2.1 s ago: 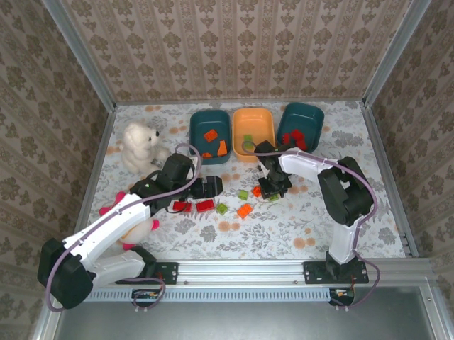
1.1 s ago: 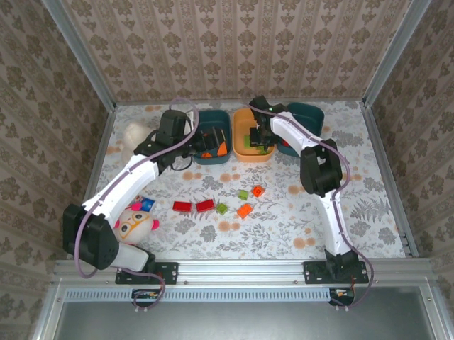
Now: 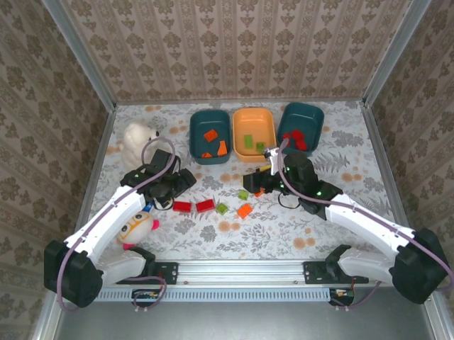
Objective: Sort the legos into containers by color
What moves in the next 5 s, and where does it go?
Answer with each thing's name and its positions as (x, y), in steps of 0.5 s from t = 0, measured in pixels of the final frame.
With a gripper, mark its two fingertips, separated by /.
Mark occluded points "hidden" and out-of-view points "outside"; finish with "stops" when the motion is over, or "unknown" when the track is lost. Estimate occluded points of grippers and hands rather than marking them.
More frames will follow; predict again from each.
rectangular orange lego brick: (244, 210) (244, 210) (244, 210) (244, 210) (244, 210) (244, 210) hidden (209, 149) stops
robot's left gripper: (172, 196)/(190, 182) (183, 207)/(200, 193) (207, 212)/(222, 198) (233, 211)/(252, 200) (237, 218)/(253, 210) (239, 215)/(249, 211) (229, 173)/(240, 169) (202, 146)/(212, 143) (202, 152)/(214, 150) (197, 141)/(215, 137) (153, 193)/(175, 180)
robot's right gripper: (242, 177)/(256, 171) (239, 190)/(253, 181) (250, 186)/(267, 175) (260, 184)/(278, 174) (269, 189)/(287, 180) (268, 190)/(286, 181) (261, 174)/(281, 165) (248, 146)/(268, 144) (246, 144)/(266, 144) (240, 154)/(259, 149) (193, 200)/(205, 184)

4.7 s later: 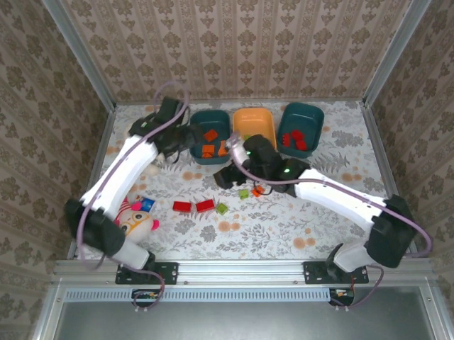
long red lego brick: (182, 206) hidden hidden hidden hidden hidden (290, 124) stops
robot's left gripper: (176, 147)/(197, 139) (144, 211)/(162, 198) (138, 227)/(157, 214) (140, 226)/(158, 214) (178, 192)/(195, 182) (212, 167)/(230, 160) (218, 156)/(237, 149) (233, 161)/(253, 160) (249, 173)/(264, 180) (251, 187)/(265, 198) (255, 189)/(261, 194)
robot's right gripper: (215, 175)/(232, 162) (182, 206)/(193, 190) (178, 213)/(188, 197) (184, 203)/(188, 198) (249, 132)/(256, 131) (286, 116)/(292, 117) (289, 116)/(297, 120) (285, 106)/(299, 113) (294, 158)/(309, 164) (306, 194)/(322, 200) (301, 194)/(317, 199)

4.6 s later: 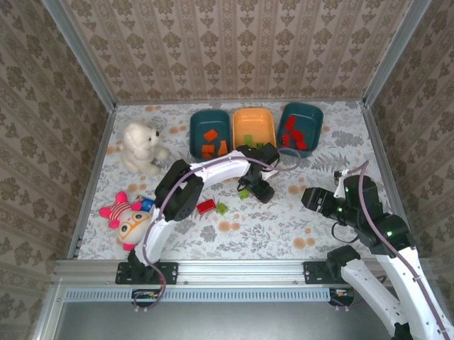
robot's left gripper: (251, 188)/(264, 199) (255, 187)/(261, 192) (224, 139)/(231, 139) (220, 130)/(226, 128) (218, 134)/(230, 129) (198, 136)/(213, 127) (163, 198)/(173, 186) (158, 210)/(168, 197) (158, 211)/(168, 198) (171, 199)/(183, 187) (217, 166)/(232, 160)
robot's right gripper: (304, 194)/(320, 200) (299, 194)/(315, 198) (273, 179)/(287, 180) (257, 166)/(270, 166) (258, 162)/(272, 161) (234, 181)/(248, 169) (212, 213)/(217, 188) (204, 210)/(208, 189) (206, 205)/(209, 197) (232, 151)/(238, 146) (294, 127)/(300, 129)

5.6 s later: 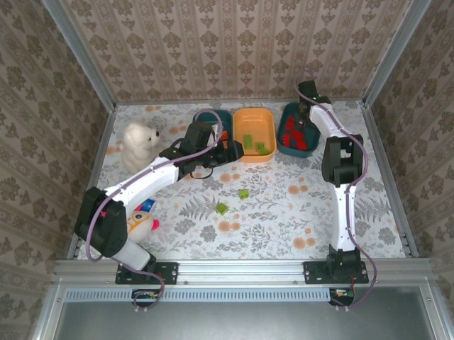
small green lego brick: (221, 208) (221, 208) (221, 208) (221, 208) (223, 203) (225, 197) (234, 184) (247, 165) (259, 146) (265, 139) (265, 139)
robot's left gripper: (227, 158)/(242, 152) (225, 160)/(241, 155) (206, 197)/(224, 190) (211, 216)/(226, 205) (217, 213)/(228, 202) (219, 211)/(225, 205) (239, 152)/(246, 148) (255, 131)/(262, 129) (258, 136)/(269, 132) (230, 126)/(243, 120) (194, 187)/(210, 182)
robot's right gripper: (300, 119)/(308, 122) (295, 118)/(308, 122) (251, 136)/(267, 135) (246, 204)/(259, 193) (249, 207)/(262, 196) (248, 209)/(262, 198) (270, 155)/(290, 154) (273, 139)/(293, 141) (275, 140)/(295, 144) (258, 163)/(278, 161) (239, 187)/(258, 183)

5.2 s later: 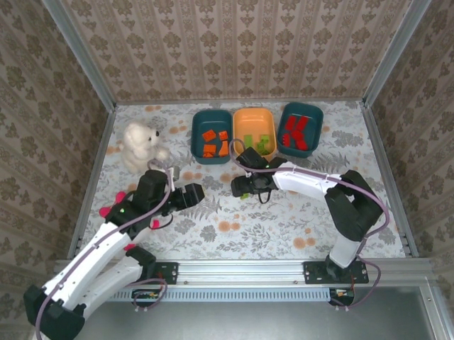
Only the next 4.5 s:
small green lego brick: (243, 194) (243, 194) (243, 194) hidden hidden (258, 126) stops
robot's left gripper: (187, 196)/(202, 191) (184, 199)/(199, 193) (185, 198)/(200, 192) (204, 161)/(218, 153) (207, 145)/(221, 135) (207, 143)/(220, 134) (182, 166)/(203, 158) (129, 185)/(157, 179) (129, 178)/(155, 176) (134, 171)/(159, 169)
robot's right gripper: (238, 190)/(256, 187) (237, 194)/(250, 191) (241, 191)/(248, 190) (256, 120)/(263, 121) (253, 125)/(261, 127) (251, 123)/(265, 125) (251, 132)/(277, 133) (307, 172)/(334, 176) (306, 162)/(331, 162) (307, 161)/(332, 163)

